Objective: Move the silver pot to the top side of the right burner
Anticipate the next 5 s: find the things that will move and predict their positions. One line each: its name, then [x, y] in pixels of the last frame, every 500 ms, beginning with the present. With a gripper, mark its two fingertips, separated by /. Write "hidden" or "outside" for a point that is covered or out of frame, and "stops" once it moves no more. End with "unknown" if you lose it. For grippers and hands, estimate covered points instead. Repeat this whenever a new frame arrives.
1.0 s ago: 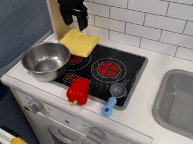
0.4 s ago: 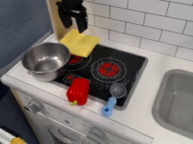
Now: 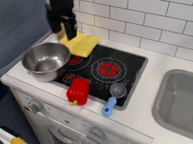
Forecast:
silver pot: [46, 61] [46, 61] [46, 61] [45, 60] [46, 57] [52, 54] [78, 54] [113, 55] [122, 52] [122, 53] [123, 51]
black robot gripper: [56, 32]/[71, 39] [48, 54]/[64, 62] [51, 64]/[65, 73] [54, 67]/[62, 74] [56, 66]/[60, 71] [62, 62]/[66, 67] [92, 65]/[97, 71] [129, 69]/[134, 74] [139, 66]/[143, 70] [139, 65]/[144, 69] [139, 62]/[143, 66]

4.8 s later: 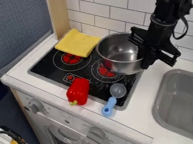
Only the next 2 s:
silver pot: [122, 53] [124, 48] [123, 46] [119, 47] [116, 49]
black robot gripper: [139, 65]/[144, 69] [138, 59]/[142, 62] [137, 58]/[141, 61] [133, 58]/[136, 62] [129, 60]/[132, 63]

